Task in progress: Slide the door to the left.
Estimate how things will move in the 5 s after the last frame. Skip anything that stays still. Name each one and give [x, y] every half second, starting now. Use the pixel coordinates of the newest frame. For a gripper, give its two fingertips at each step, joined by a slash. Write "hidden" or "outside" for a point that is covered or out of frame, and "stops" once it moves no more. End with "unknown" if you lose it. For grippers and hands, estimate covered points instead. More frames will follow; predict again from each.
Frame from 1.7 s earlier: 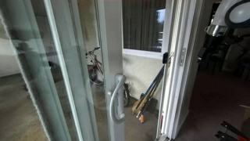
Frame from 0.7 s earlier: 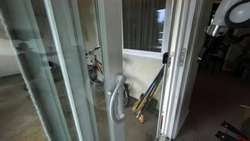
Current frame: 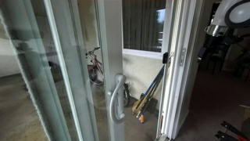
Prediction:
gripper: [206, 60]/[199, 63] [194, 56]/[187, 57] [183, 57]/[177, 58] [175, 52]/[169, 52] [174, 54]/[169, 55] [174, 55]/[170, 58] [173, 53]/[170, 56] [172, 49]/[170, 52] stops

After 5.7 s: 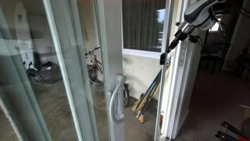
sliding screen door with black latch: [91, 71] [86, 71] [82, 72] [78, 72] [75, 73] [72, 73] [69, 74] [65, 74] [62, 74] [60, 75] [58, 75]
gripper: [168, 50]/[168, 53] [164, 53]/[164, 56] [160, 56]/[160, 59] [157, 58]/[157, 61] [154, 59]/[154, 62] [149, 61]/[150, 64] [146, 62]/[147, 67] [140, 65]/[141, 70] [134, 67]/[135, 73] [132, 69]/[133, 74] [129, 69]/[130, 75]

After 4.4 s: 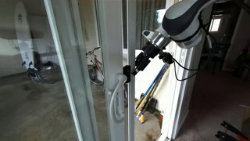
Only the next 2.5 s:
gripper: [132, 69]/[133, 74] [129, 69]/[130, 75] [130, 68]/[130, 73] [134, 62]/[133, 66] [143, 58]/[141, 61] [152, 55]/[150, 57]

